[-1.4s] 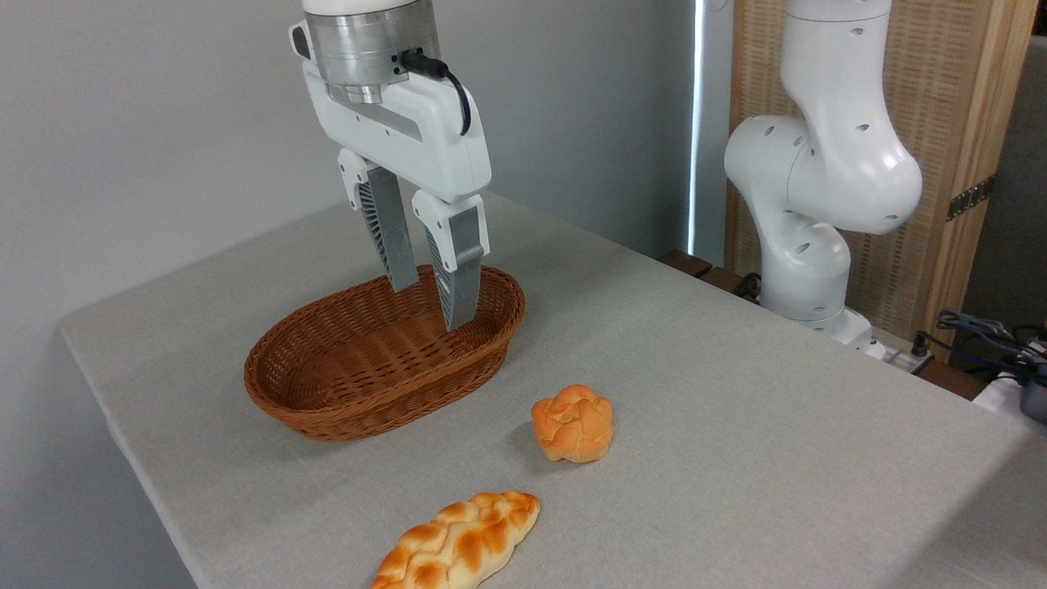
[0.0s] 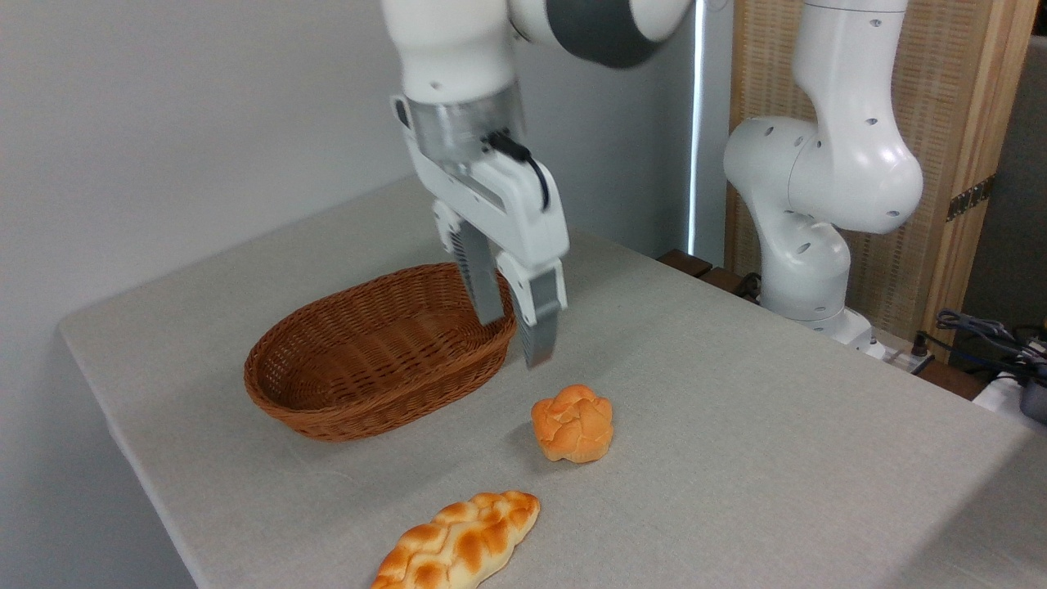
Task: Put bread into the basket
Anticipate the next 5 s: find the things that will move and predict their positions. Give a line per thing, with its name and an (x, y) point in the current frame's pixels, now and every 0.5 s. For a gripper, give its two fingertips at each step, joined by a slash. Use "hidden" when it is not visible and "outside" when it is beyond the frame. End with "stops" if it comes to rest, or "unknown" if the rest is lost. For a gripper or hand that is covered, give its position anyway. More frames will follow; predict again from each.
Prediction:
round orange bread roll: (573, 424) (573, 424) (574, 425) (577, 428) (576, 429) (452, 349) (365, 336) (339, 357) (346, 368) stops
robot gripper: (489, 322)/(538, 365) (538, 394)/(581, 440) (553, 402)/(594, 448) (560, 411)/(592, 448) (561, 414)/(587, 442) (435, 330)/(466, 359) (347, 316)/(380, 344) (320, 331)/(360, 362) (314, 327)/(360, 361) (351, 309)/(401, 348) (384, 288)/(437, 328)

